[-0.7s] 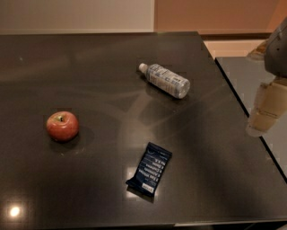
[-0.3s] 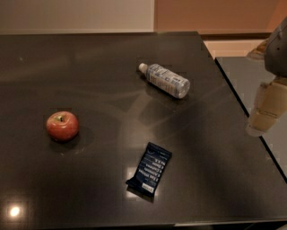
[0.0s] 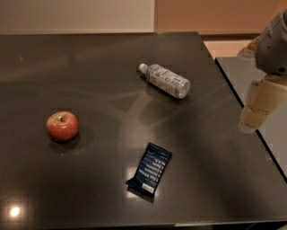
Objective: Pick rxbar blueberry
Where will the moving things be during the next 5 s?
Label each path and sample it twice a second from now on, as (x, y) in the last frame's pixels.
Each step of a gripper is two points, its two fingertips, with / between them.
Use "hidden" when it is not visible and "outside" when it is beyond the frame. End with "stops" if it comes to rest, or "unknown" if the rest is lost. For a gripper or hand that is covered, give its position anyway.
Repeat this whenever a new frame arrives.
robot gripper: (239, 56)/(245, 131) (213, 56)/(225, 127) (191, 64)/(211, 133) (172, 77)/(203, 144) (156, 90)/(199, 152) (142, 104)/(196, 159) (134, 115)/(192, 164) (126, 124)/(189, 170) (122, 133)/(187, 178) (122, 140)/(183, 183) (132, 150)/(170, 178)

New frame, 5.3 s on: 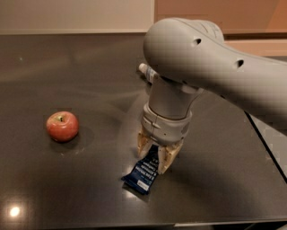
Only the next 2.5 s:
dark blue snack bar: (148, 168) (148, 163) (153, 155) (159, 148) (167, 144) (167, 144)
robot gripper: (141, 157)/(161, 173) (147, 159)/(159, 168) (157, 153)/(162, 156) (164, 140)/(167, 143) (170, 124)/(174, 127) (172, 116)/(176, 120)

